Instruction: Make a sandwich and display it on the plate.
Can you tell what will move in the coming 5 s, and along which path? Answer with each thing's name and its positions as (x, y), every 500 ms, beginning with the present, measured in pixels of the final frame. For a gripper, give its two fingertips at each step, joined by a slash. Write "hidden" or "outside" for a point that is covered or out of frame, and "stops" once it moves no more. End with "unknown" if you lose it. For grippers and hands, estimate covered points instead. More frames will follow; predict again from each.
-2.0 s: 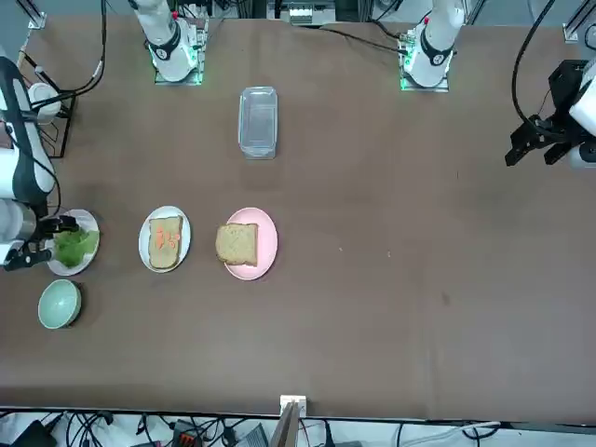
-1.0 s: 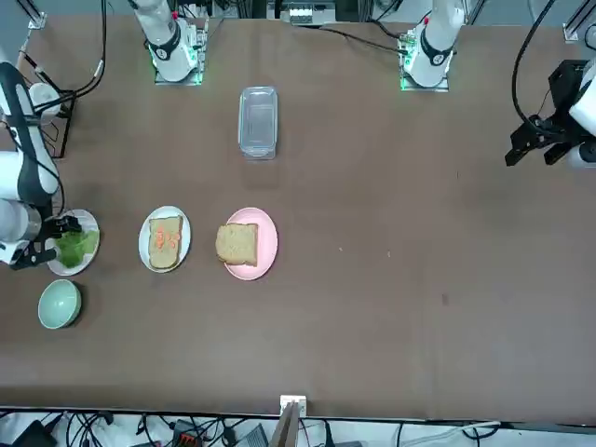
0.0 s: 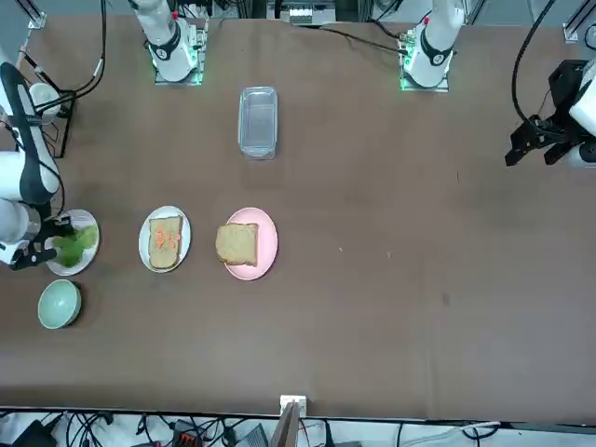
green lettuce leaf: (74, 245) (66, 242) (67, 242) (84, 247) (115, 255) (137, 259) (150, 254) (154, 247) (157, 244) (163, 242) (166, 243)
left gripper: (72, 233)/(67, 237) (62, 228)/(59, 233) (64, 226)/(61, 231) (82, 231)/(79, 236) (111, 242)/(107, 245) (130, 247)/(127, 251) (145, 242)/(142, 246) (148, 240)/(145, 244) (150, 239)/(146, 243) (156, 237)/(152, 241) (158, 234)/(153, 242)

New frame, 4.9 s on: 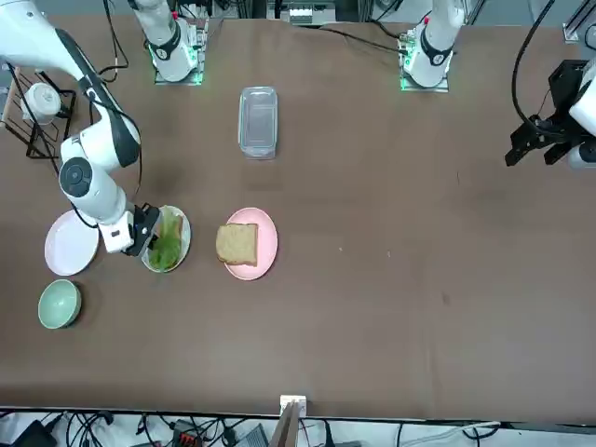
left gripper: (158, 237)/(155, 241) (156, 226)/(148, 246) (146, 220)/(132, 251) (116, 230)/(92, 257) (136, 235)/(110, 253) (167, 237)/(142, 249) (191, 242)/(171, 247) (204, 241)/(190, 244) (213, 238)/(204, 241) (217, 236)/(211, 242) (221, 237)/(216, 243)

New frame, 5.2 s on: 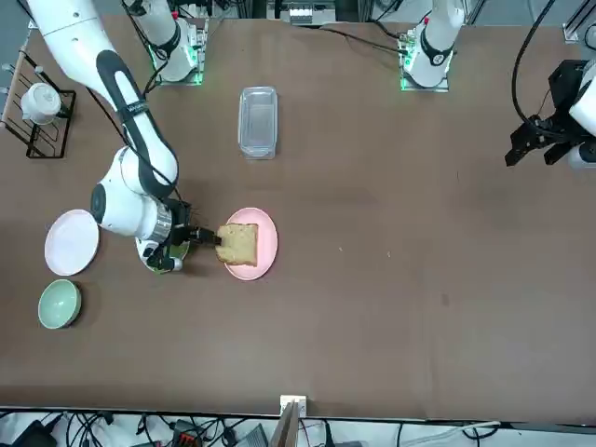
plain bread slice: (237, 244) (237, 244) (237, 244) (237, 244) (237, 244) (237, 245) (237, 245) (234, 243) (233, 232) (214, 209) (196, 205)
left gripper: (222, 239)/(217, 244) (223, 243)/(220, 246) (225, 243)/(221, 246) (227, 244)/(223, 247) (227, 244)/(223, 247) (226, 243)/(223, 247) (224, 242)/(223, 246) (223, 238)/(221, 242) (221, 229)/(219, 233) (200, 211)/(199, 215) (183, 210)/(182, 214)

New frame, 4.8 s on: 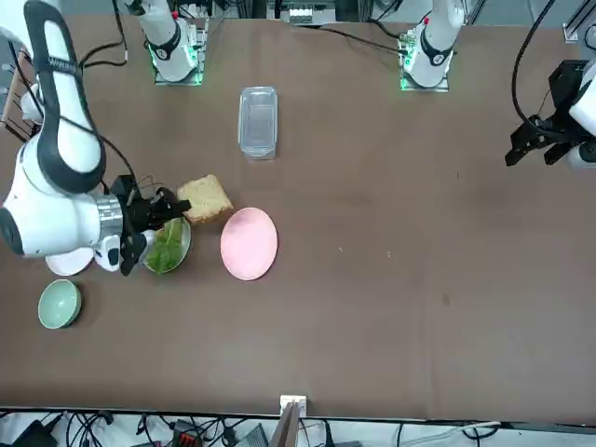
plain bread slice: (205, 199) (187, 210) (168, 218) (161, 222) (156, 226) (156, 229) (156, 231) (158, 232) (158, 240) (158, 246) (158, 246)
left gripper: (191, 204)/(190, 208) (174, 216)/(173, 221) (155, 223)/(155, 228) (149, 228)/(148, 232) (144, 232)/(143, 237) (144, 235)/(143, 240) (145, 237)/(144, 242) (147, 237)/(146, 243) (148, 231)/(143, 255) (147, 229)/(141, 265) (140, 232)/(129, 269)

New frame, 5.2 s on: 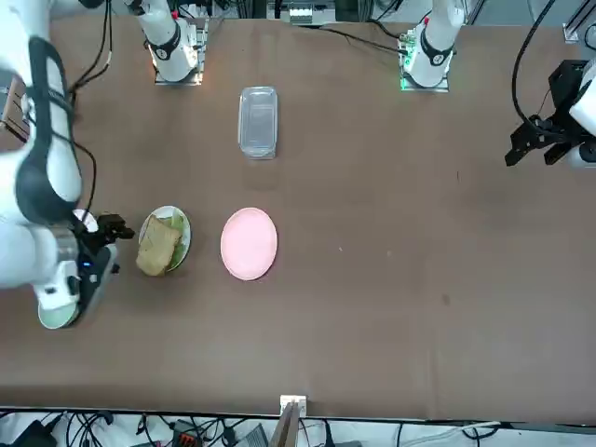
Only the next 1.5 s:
left gripper: (134, 234)/(118, 270) (103, 224)/(70, 249) (80, 207)/(40, 220) (85, 193)/(45, 199)

